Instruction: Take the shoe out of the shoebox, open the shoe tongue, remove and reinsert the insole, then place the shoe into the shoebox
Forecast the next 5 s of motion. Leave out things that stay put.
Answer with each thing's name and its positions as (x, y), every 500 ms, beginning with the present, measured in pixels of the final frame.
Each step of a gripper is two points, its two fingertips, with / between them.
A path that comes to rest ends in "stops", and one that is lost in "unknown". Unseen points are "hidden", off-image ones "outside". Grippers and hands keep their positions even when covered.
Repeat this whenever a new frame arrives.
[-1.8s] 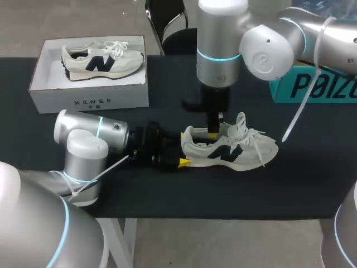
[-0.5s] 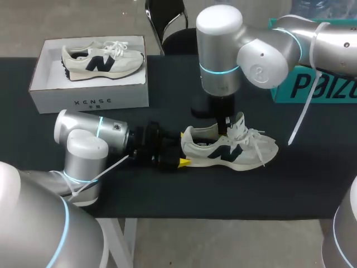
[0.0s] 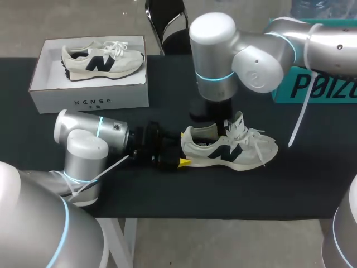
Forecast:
robot's right gripper: (224, 138)/(224, 138) (223, 143)/(223, 137) (222, 153)/(222, 145) (221, 151)/(221, 151) (222, 141)/(222, 141) (225, 131)/(225, 131) (224, 141)/(224, 136) (222, 147)/(222, 140) (219, 155)/(219, 146) (219, 150)/(219, 149) (217, 148)/(217, 148)

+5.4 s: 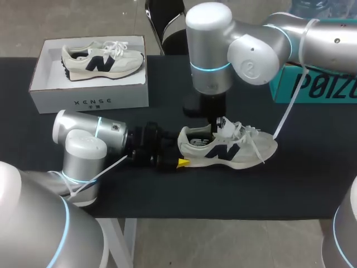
black insole: (227, 147) (228, 146) (228, 143) (234, 144) (231, 142) (228, 140) (223, 136) (220, 135) (215, 133) (215, 134) (217, 137)
robot's right gripper: (217, 140)/(217, 140) (222, 137)/(222, 137) (222, 132)/(222, 131) (232, 137)/(232, 137) (236, 135)/(236, 135) (226, 131)/(226, 131) (216, 124)/(216, 124) (210, 124)/(210, 124) (205, 121)/(206, 121) (204, 126)/(204, 126) (207, 129)/(207, 129)

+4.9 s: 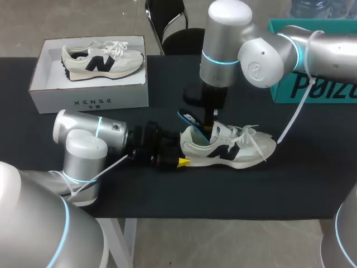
black insole: (217, 137) (215, 135) (215, 134) (213, 130) (210, 126) (207, 121) (208, 104) (218, 73) (216, 65) (214, 66) (215, 77)
robot's right gripper: (207, 130)/(207, 130) (206, 124)/(206, 124) (206, 121)/(206, 121) (205, 114)/(205, 114) (205, 111)/(205, 111) (206, 107)/(206, 107) (209, 93)/(209, 93) (216, 64)/(216, 63) (218, 56)/(218, 55) (216, 56)/(216, 56) (219, 68)/(219, 68)

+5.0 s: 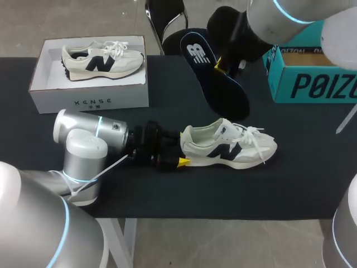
black insole: (215, 77) (220, 81) (237, 75) (242, 73) (242, 69) (243, 63) (241, 61) stops
robot's left gripper: (190, 143)/(189, 162) (190, 143)/(189, 162) (190, 143)/(189, 162) (190, 143)/(189, 162) (190, 143)/(189, 162) (190, 143)/(189, 162) (190, 143)/(189, 162) (189, 141)/(188, 163) (182, 136)/(177, 158) (182, 124)/(174, 144) (183, 119)/(173, 139)
robot's right gripper: (219, 68)/(219, 68) (224, 73)/(224, 73) (243, 66)/(244, 66) (247, 65)/(247, 64) (247, 62)/(247, 62) (249, 53)/(249, 52) (246, 49)/(246, 49) stops

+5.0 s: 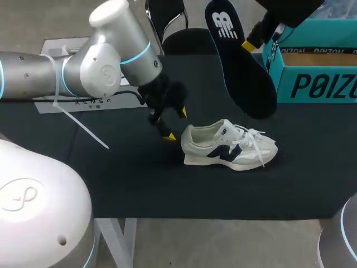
white sneaker: (229, 147) (229, 147) (229, 147) (229, 147) (229, 147) (229, 147) (229, 147) (229, 146) (229, 145) (224, 150) (218, 156)
black insole: (241, 60) (244, 62) (248, 65) (245, 59) stops
robot's left gripper: (183, 119)/(173, 139) (184, 119)/(175, 139) (184, 119)/(175, 139) (184, 119)/(174, 139) (194, 104)/(185, 126) (209, 109)/(203, 130) (212, 124)/(208, 144) (212, 132)/(211, 137) (216, 131)/(216, 132) (217, 123)/(216, 124) (218, 132)/(217, 133)
robot's right gripper: (246, 49)/(246, 49) (246, 49)/(246, 49) (254, 54)/(254, 54) (249, 48)/(250, 47) stops

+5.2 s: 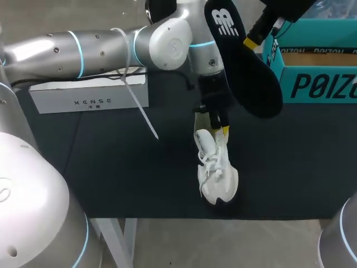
white sneaker: (215, 158) (219, 160) (223, 159) stops
black insole: (243, 58) (243, 58) (243, 58) (243, 58) (243, 58) (243, 58) (243, 58) (243, 58) (243, 58) (255, 65) (273, 74)
robot's left gripper: (222, 135)/(221, 136) (226, 140)/(225, 141) (239, 141)/(233, 142) (253, 115)/(228, 125) (231, 94)/(209, 112) (211, 90)/(196, 114) (204, 88)/(200, 116) (204, 90)/(205, 113) (209, 93)/(214, 115) (215, 91)/(218, 112) (215, 91)/(218, 112)
robot's right gripper: (248, 46)/(248, 46) (248, 46)/(248, 46) (248, 46)/(248, 46) (248, 46)/(248, 46) (248, 46)/(248, 46) (248, 46)/(248, 46) (248, 46)/(248, 46) (248, 46)/(248, 46) (248, 46)/(248, 46) (253, 50)/(253, 50) (281, 63)/(282, 63)

